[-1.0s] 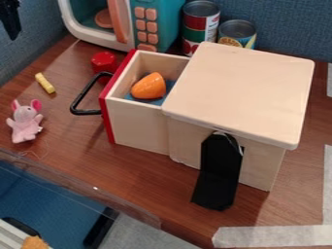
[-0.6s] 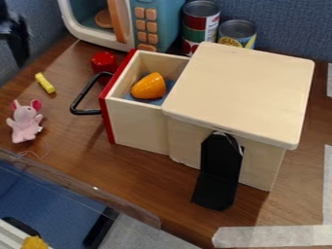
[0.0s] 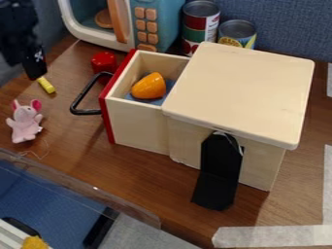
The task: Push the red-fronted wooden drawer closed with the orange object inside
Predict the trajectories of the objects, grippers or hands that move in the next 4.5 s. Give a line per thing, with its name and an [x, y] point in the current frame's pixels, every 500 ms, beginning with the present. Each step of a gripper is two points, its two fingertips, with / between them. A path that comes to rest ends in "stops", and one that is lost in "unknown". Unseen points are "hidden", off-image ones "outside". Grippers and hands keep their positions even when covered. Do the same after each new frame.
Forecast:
red-fronted wooden drawer: [156, 101] [156, 101] [156, 101] [158, 101] [160, 102] [189, 106] [211, 110] [223, 112] stops
black robot gripper: [34, 78]/[41, 74] [38, 82]/[44, 80] [48, 99]/[54, 98] [58, 106]/[64, 104] [67, 114]/[74, 111] [96, 116]/[103, 113] [120, 118]/[126, 115] [131, 122]/[137, 118] [110, 127]/[116, 124] [79, 126]/[86, 124]

